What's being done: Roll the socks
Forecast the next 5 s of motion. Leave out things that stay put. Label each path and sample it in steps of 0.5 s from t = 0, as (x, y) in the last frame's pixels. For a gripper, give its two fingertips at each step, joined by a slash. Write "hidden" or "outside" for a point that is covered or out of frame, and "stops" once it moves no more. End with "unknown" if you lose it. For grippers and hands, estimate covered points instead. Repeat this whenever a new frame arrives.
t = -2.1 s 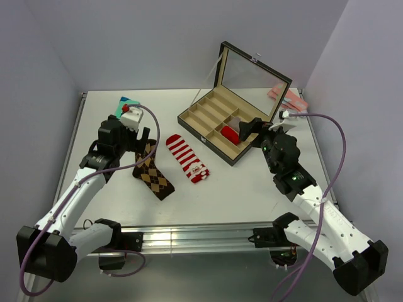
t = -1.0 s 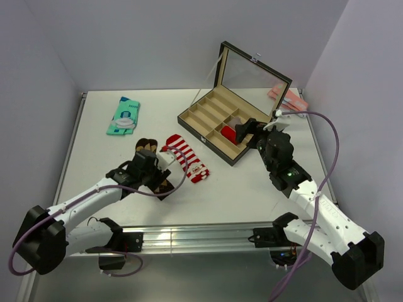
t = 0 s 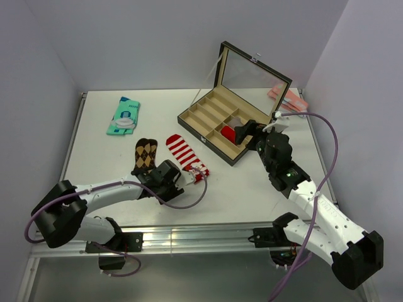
brown argyle socks: (150, 170) (148, 167) (147, 165) (145, 165) (143, 166) (143, 167) (143, 167) (143, 167) (149, 165) (155, 163) (155, 162)
robot's left gripper: (164, 187)/(168, 197) (167, 183)/(169, 188) (161, 187)/(161, 187) (151, 187)/(151, 187) (148, 189)/(148, 189) (151, 190)/(151, 190) (151, 190)/(151, 190) (151, 191)/(151, 191) (150, 183)/(151, 184) (147, 169)/(148, 172) (139, 162)/(142, 166)
robot's right gripper: (237, 127)/(255, 131) (237, 128)/(256, 132) (234, 132)/(252, 133) (200, 157)/(215, 148) (167, 184)/(177, 170) (151, 197)/(158, 181) (152, 193)/(157, 180) (150, 192)/(153, 185) (154, 187)/(154, 187) (167, 196)/(167, 196) (166, 191)/(166, 191)

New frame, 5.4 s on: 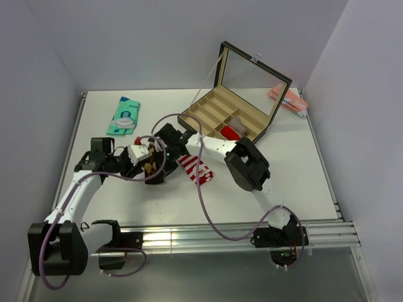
brown argyle socks: (156, 161) (157, 152) (157, 153) (157, 154) (157, 152) (158, 155) (156, 160) (154, 160) (153, 166) (153, 176) (153, 180)
robot's left gripper: (140, 163)/(143, 171) (149, 170)/(152, 180) (153, 175)/(155, 186) (154, 174)/(156, 182) (156, 175)/(156, 178) (159, 181)/(159, 182) (154, 184)/(154, 186) (150, 180)/(150, 181) (150, 188)/(151, 188) (152, 203)/(152, 203) (150, 206)/(150, 205)
robot's right gripper: (158, 181)/(158, 181) (160, 179)/(160, 179) (161, 178)/(161, 178) (161, 177)/(161, 177) (162, 176)/(162, 176) (162, 174)/(167, 176) (177, 171)/(183, 173) (180, 164)/(187, 162) (168, 179)/(174, 172) (160, 197)/(165, 187) (152, 211)/(156, 200)

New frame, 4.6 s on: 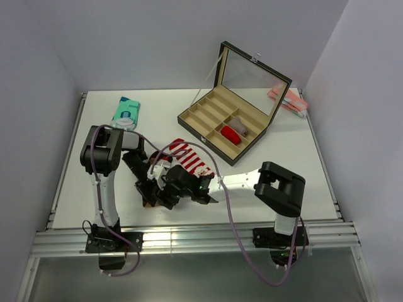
brown argyle socks: (153, 179) (153, 180) (153, 179) (155, 177) (161, 175) (161, 178) (165, 176) (166, 174) (164, 172) (166, 170) (168, 167)
red and white striped socks: (192, 162) (192, 162) (192, 162) (193, 162) (194, 161) (195, 160) (198, 160) stops
robot's left gripper: (152, 203)/(152, 203) (149, 206)/(150, 206) (149, 206)/(149, 206) (148, 204)/(149, 204) (150, 180)/(151, 181) (136, 157)/(138, 160) (145, 172)/(147, 181) (157, 178)/(157, 190) (157, 182)/(158, 194) (160, 180)/(160, 187) (163, 183)/(164, 185)
robot's right gripper: (158, 203)/(162, 193) (151, 213)/(155, 201) (150, 208)/(154, 198) (151, 205)/(151, 204) (157, 203)/(158, 201) (159, 194)/(160, 194) (162, 191)/(163, 191) (162, 189)/(163, 189) (162, 186)/(163, 186) (164, 185)/(165, 185) (166, 183)/(169, 184)

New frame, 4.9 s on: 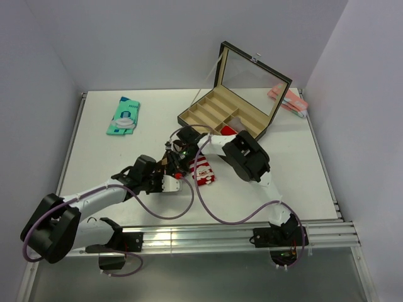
brown argyle socks: (168, 167) (167, 168) (167, 171) (166, 174) (165, 176) (166, 177) (164, 177) (166, 172) (167, 172) (167, 174) (166, 177)
robot's left gripper: (163, 183)/(163, 184) (161, 187)/(161, 188) (156, 187)/(156, 188) (158, 189)/(158, 190) (155, 195)/(155, 195) (154, 195)/(154, 196) (154, 197)/(154, 198) (160, 181)/(161, 182) (156, 178)/(157, 179) (154, 181)/(154, 182) (153, 186)/(154, 187)
robot's right gripper: (165, 183)/(168, 184) (170, 173)/(176, 174) (188, 171)/(195, 172) (173, 189)/(180, 183) (158, 203)/(163, 192) (160, 204)/(164, 193) (162, 195)/(162, 195) (167, 193)/(167, 192) (166, 187)/(166, 187) (170, 200)/(174, 194) (172, 180)/(176, 177)

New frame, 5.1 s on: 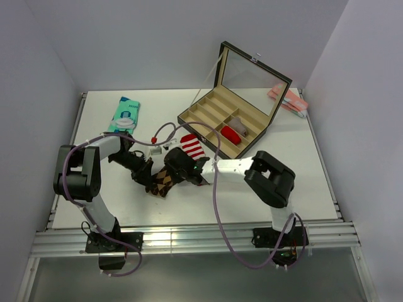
brown argyle socks: (166, 177) (166, 177) (166, 173) (166, 171) (168, 169) (169, 168) (170, 167) (168, 169) stops
robot's left gripper: (153, 186)/(154, 187) (154, 187)/(154, 188) (156, 183)/(157, 184) (155, 183)/(157, 183) (156, 183)/(157, 183) (156, 183)/(157, 183) (156, 183)/(157, 183) (156, 175)/(160, 176) (145, 156)/(149, 157) (143, 162)/(148, 169) (153, 173)/(156, 186)
robot's right gripper: (171, 177)/(175, 175) (170, 170)/(174, 169) (170, 167)/(175, 164) (179, 168)/(186, 165) (160, 191)/(166, 183) (158, 192)/(162, 183) (160, 186)/(161, 185) (163, 183)/(164, 182) stops

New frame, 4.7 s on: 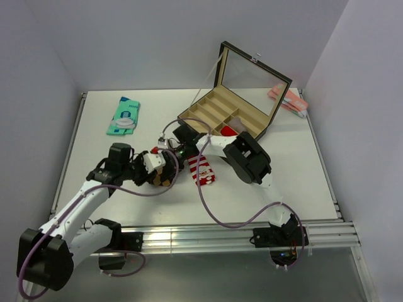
brown argyle socks: (166, 169) (167, 170) (167, 169) (168, 169) (167, 171) (166, 175) (164, 179) (163, 183) (161, 188) stops
robot's left gripper: (149, 166)/(153, 175) (155, 174)/(158, 188) (159, 176)/(161, 188) (162, 180)/(162, 180) (163, 182)/(163, 184) (157, 190)/(157, 191) (157, 190)/(157, 191) (157, 192)/(157, 193) (154, 200)/(154, 200) stops
robot's right gripper: (162, 181)/(163, 181) (163, 180)/(163, 180) (164, 181)/(165, 181) (166, 180)/(167, 180) (171, 166)/(178, 165) (184, 157)/(191, 157) (203, 158)/(210, 159) (181, 182)/(188, 177) (159, 199)/(164, 189) (155, 205)/(159, 194) (156, 203)/(160, 193)

